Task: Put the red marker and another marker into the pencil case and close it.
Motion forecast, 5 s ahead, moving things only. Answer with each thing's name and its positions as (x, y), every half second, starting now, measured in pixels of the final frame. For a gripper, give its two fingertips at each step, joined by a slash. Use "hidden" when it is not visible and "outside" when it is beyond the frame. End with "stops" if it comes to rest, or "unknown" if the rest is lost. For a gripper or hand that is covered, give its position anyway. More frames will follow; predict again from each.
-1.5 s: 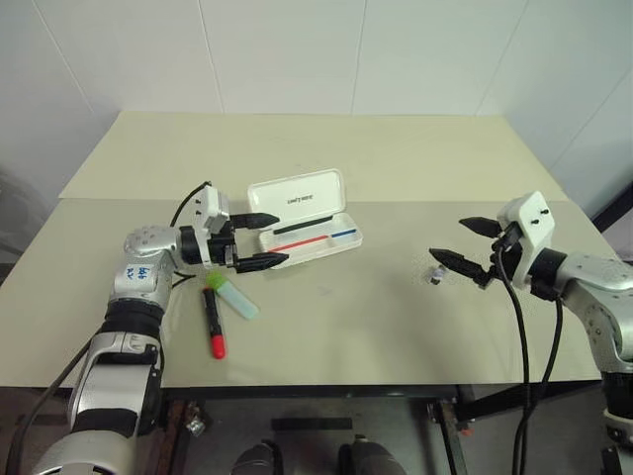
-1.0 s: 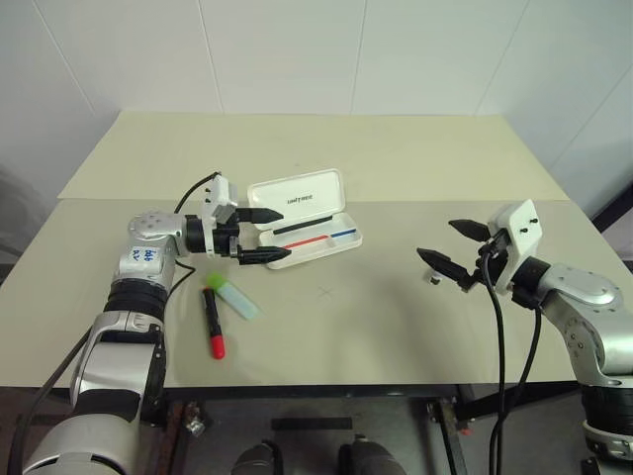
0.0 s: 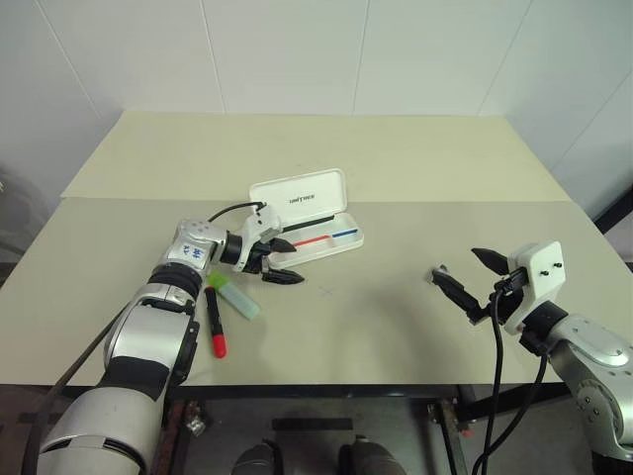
white pencil case: (305, 219) (309, 214) (314, 209) (328, 215) (353, 246) (365, 266) (367, 271) stops
left gripper: (297, 249)/(305, 279) (300, 248)/(307, 270) (303, 247)/(308, 261) (313, 259)/(317, 267) (332, 289)/(335, 297) (340, 306)/(342, 318) (343, 304)/(342, 334) (316, 287)/(327, 326) (251, 264)/(288, 284) (185, 277)/(238, 281) (174, 308)/(228, 309)
right gripper: (471, 248)/(431, 271) (474, 244)/(436, 268) (478, 239)/(441, 265) (474, 247)/(445, 279) (473, 272)/(454, 311) (479, 274)/(460, 312) (483, 271)/(462, 309) (477, 270)/(460, 309) (462, 273)/(455, 313) (452, 265)/(449, 304) (448, 260)/(446, 298)

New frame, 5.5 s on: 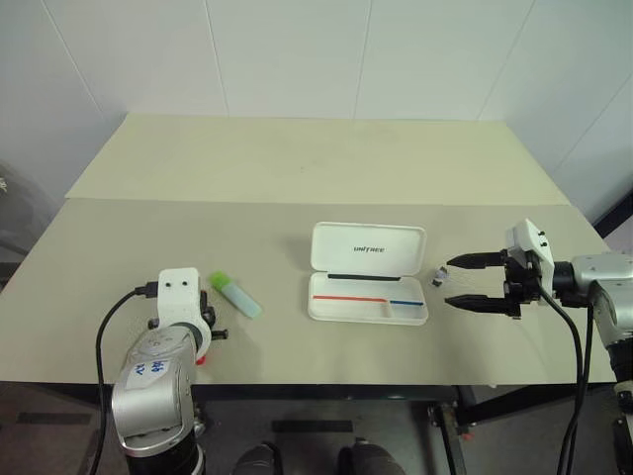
black marker with red cap: (201, 327) (239, 299) (286, 265) (339, 259) (365, 276) (368, 283) (364, 282) (364, 282) (364, 282) (370, 283) (370, 283)
left gripper: (191, 309)/(211, 308) (239, 282)/(253, 287) (299, 252)/(308, 263) (355, 250)/(359, 264) (380, 268)/(383, 283) (384, 275)/(387, 291) (383, 248)/(388, 288) (331, 202)/(358, 231) (190, 226)/(242, 213) (150, 247)/(203, 223) (190, 251)/(243, 233)
right gripper: (446, 262)/(444, 300) (451, 264)/(445, 302) (457, 266)/(448, 304) (472, 275)/(459, 314) (475, 276)/(459, 317) (479, 278)/(459, 318) (478, 276)/(459, 315) (470, 264)/(456, 306) (462, 252)/(456, 296) (462, 251)/(455, 293) (453, 250)/(446, 292)

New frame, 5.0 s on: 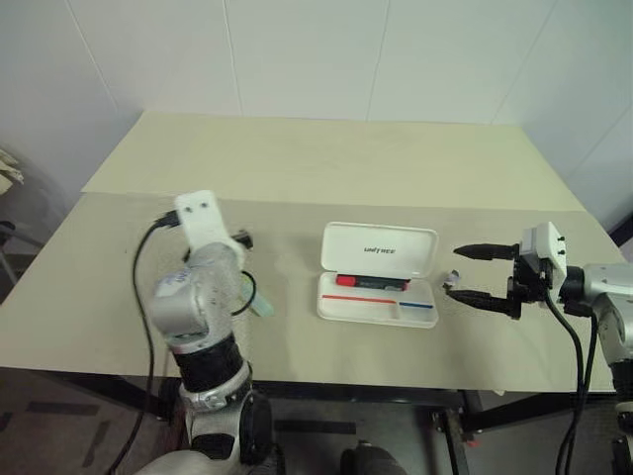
green highlighter: (247, 293) hidden hidden (245, 293) (249, 293) (253, 295) (254, 277) (254, 248) (271, 213) (323, 231) (347, 253)
left gripper: (190, 251)/(243, 233) (200, 258)/(255, 244) (210, 265)/(266, 255) (209, 278)/(262, 266) (210, 295)/(259, 279) (229, 290)/(255, 278) (240, 268)/(258, 263) (249, 236)/(268, 238) (275, 201)/(291, 210) (335, 219)/(343, 234) (361, 242)/(362, 261)
right gripper: (453, 250)/(446, 292) (453, 251)/(446, 292) (454, 251)/(445, 292) (455, 250)/(445, 290) (456, 249)/(444, 287) (456, 249)/(444, 288) (456, 248)/(444, 286) (457, 245)/(444, 284) (457, 242)/(444, 282) (459, 242)/(446, 282) (466, 244)/(449, 283)

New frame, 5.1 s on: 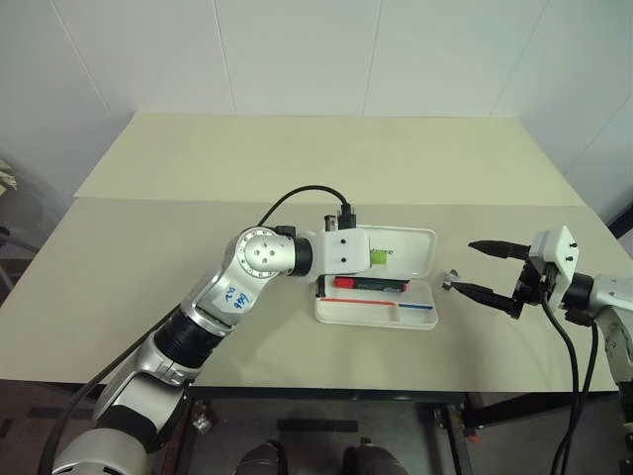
green highlighter: (350, 257) (352, 278) (354, 291) (354, 295) (355, 297) (353, 297) (352, 298) (352, 297) (354, 293) (360, 292) (357, 306)
left gripper: (364, 246)/(364, 266) (369, 269)/(368, 287) (373, 281)/(372, 299) (375, 285)/(374, 303) (377, 287)/(376, 310) (379, 281)/(377, 320) (370, 274)/(369, 319) (356, 271)/(356, 309) (360, 282)/(359, 299) (365, 283)/(365, 299) (361, 296)/(360, 313)
right gripper: (468, 244)/(450, 283) (470, 248)/(452, 287) (471, 252)/(453, 291) (475, 256)/(456, 295) (476, 258)/(456, 295) (476, 256)/(456, 294) (476, 252)/(456, 290) stops

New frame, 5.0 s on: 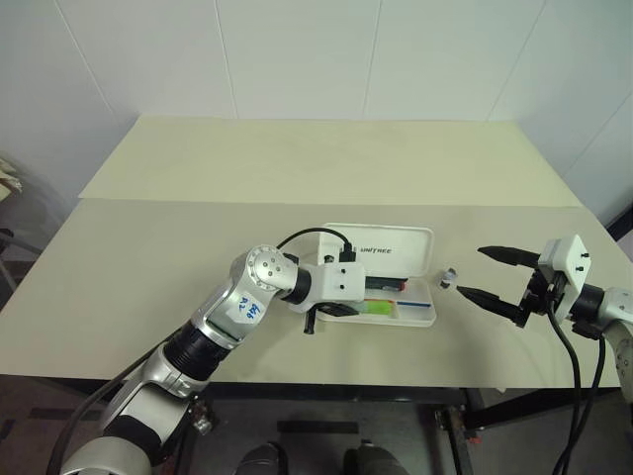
small grey eraser: (448, 278) (448, 278) (448, 278) (448, 278) (447, 278) (444, 277) (440, 276) (440, 276) (446, 274) (470, 254) (447, 273)
left gripper: (361, 296)/(360, 313) (364, 296)/(363, 313) (366, 290)/(365, 314) (366, 275)/(364, 328) (365, 262)/(367, 313) (359, 253)/(367, 303) (326, 259)/(326, 309) (310, 250)/(310, 299) (308, 248)/(308, 297) (302, 247)/(301, 297) (292, 257)/(290, 308)
right gripper: (477, 249)/(456, 287) (477, 250)/(456, 287) (478, 252)/(457, 289) (478, 252)/(457, 290) (476, 253)/(451, 285) (470, 254)/(434, 273) (465, 257)/(426, 266) (460, 269)/(425, 271) (453, 267)/(436, 271) (476, 247)/(459, 250) (445, 266)/(435, 272)

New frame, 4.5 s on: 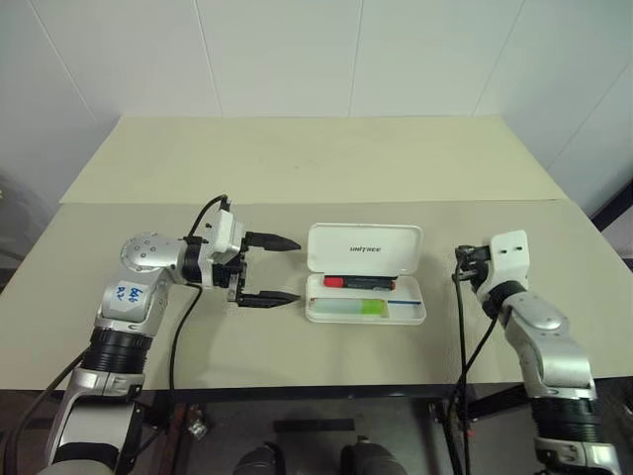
white pencil case: (368, 273) (368, 273) (368, 273) (368, 273) (368, 273) (368, 273) (368, 273) (368, 274) (370, 279) (373, 296) (370, 296)
small grey eraser: (470, 254) (447, 273) (424, 291) (408, 304) (408, 311) stops
left gripper: (302, 247)/(301, 297) (292, 257)/(290, 308) (282, 267)/(279, 318) (277, 271)/(273, 323) (280, 259)/(278, 310) (280, 239)/(283, 276) (286, 244)/(286, 248) (295, 235)/(295, 239) (323, 234)/(323, 240) (336, 270)/(334, 274) (337, 288)/(335, 292)
right gripper: (476, 247)/(459, 250) (445, 266)/(435, 272) (415, 285)/(410, 294) (397, 292)/(394, 310) (406, 276)/(400, 315) (428, 253)/(416, 290) (445, 249)/(430, 286) (455, 247)/(437, 284) (466, 246)/(447, 283) (486, 234)/(468, 271) (487, 236)/(478, 281)

